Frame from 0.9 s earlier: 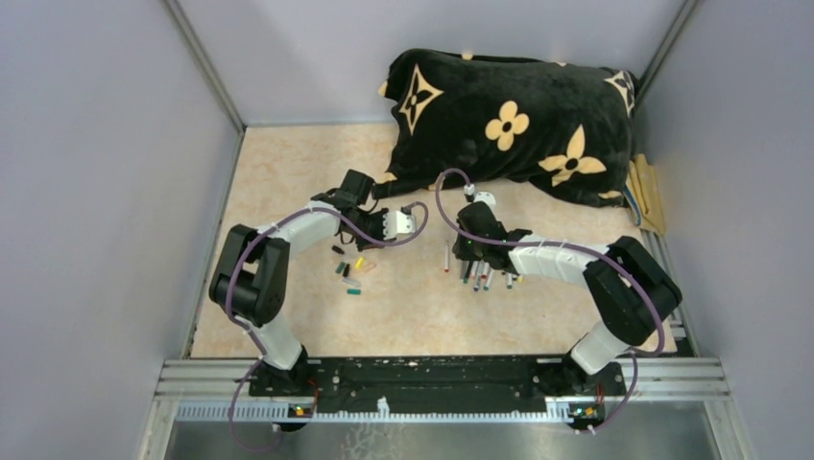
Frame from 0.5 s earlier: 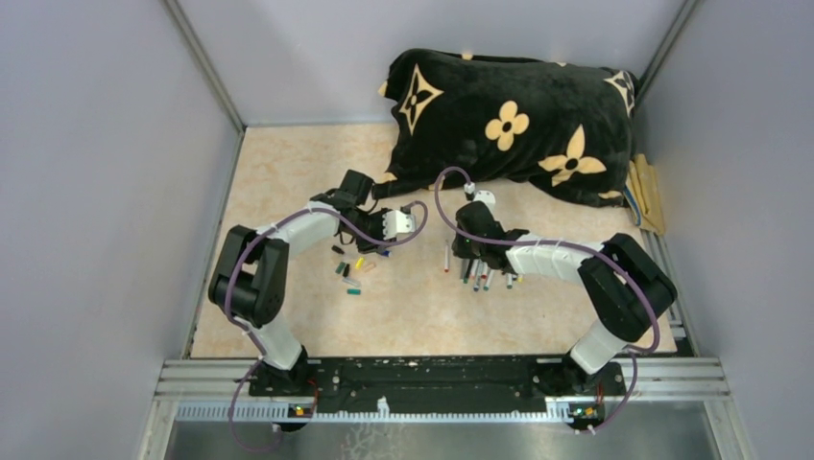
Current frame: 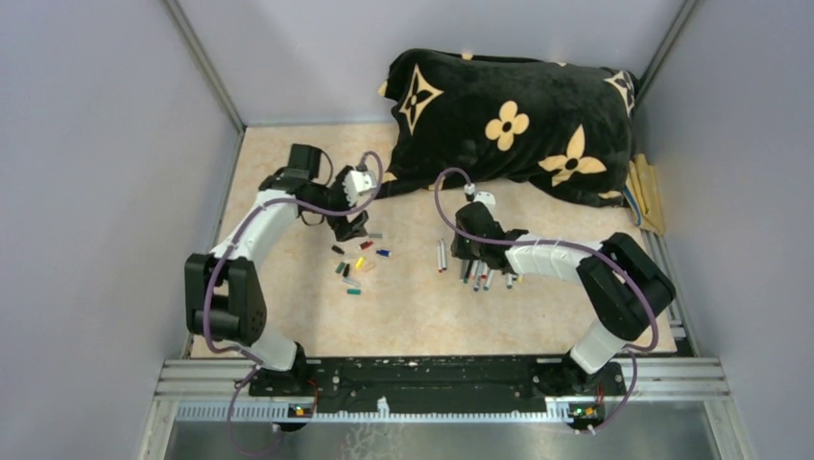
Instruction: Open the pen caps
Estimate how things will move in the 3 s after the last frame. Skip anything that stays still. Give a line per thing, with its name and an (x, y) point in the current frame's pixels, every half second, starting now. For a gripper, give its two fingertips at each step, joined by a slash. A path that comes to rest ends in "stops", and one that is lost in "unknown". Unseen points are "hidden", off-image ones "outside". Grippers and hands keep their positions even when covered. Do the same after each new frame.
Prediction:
robot's left gripper: (357, 202)/(366, 233) (307, 187)/(333, 208) (314, 220)/(341, 232) (315, 222)/(343, 235) (314, 215)/(343, 227) (312, 207)/(342, 218) (312, 208)/(342, 219)
robot's right gripper: (452, 247)/(457, 247) (512, 190)/(547, 202) (567, 219)/(603, 234) (573, 221)/(607, 239) (553, 232)/(590, 240) (560, 213)/(595, 223) (557, 214)/(593, 224)

